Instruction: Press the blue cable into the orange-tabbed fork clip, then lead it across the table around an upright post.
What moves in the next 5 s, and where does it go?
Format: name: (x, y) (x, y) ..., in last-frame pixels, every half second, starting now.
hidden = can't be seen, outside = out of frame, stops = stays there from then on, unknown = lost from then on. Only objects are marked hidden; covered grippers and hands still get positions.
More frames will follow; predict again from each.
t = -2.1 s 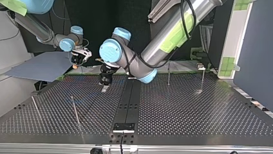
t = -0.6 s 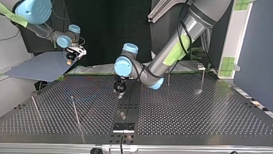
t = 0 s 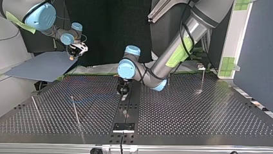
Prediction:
robot's left gripper: (121, 97) (122, 97) (118, 91) (113, 87) (106, 87) (90, 95) (89, 93) (94, 88) (99, 85) (99, 85) (107, 83)

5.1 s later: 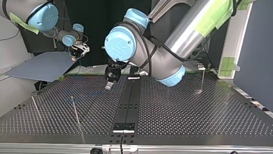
blue cable: (90, 93) (92, 92) (94, 92) (96, 91) stops
robot's left gripper: (109, 84) (118, 81) (122, 75) (126, 69) (130, 63) (135, 56) (143, 51) (149, 44) (151, 42) stops

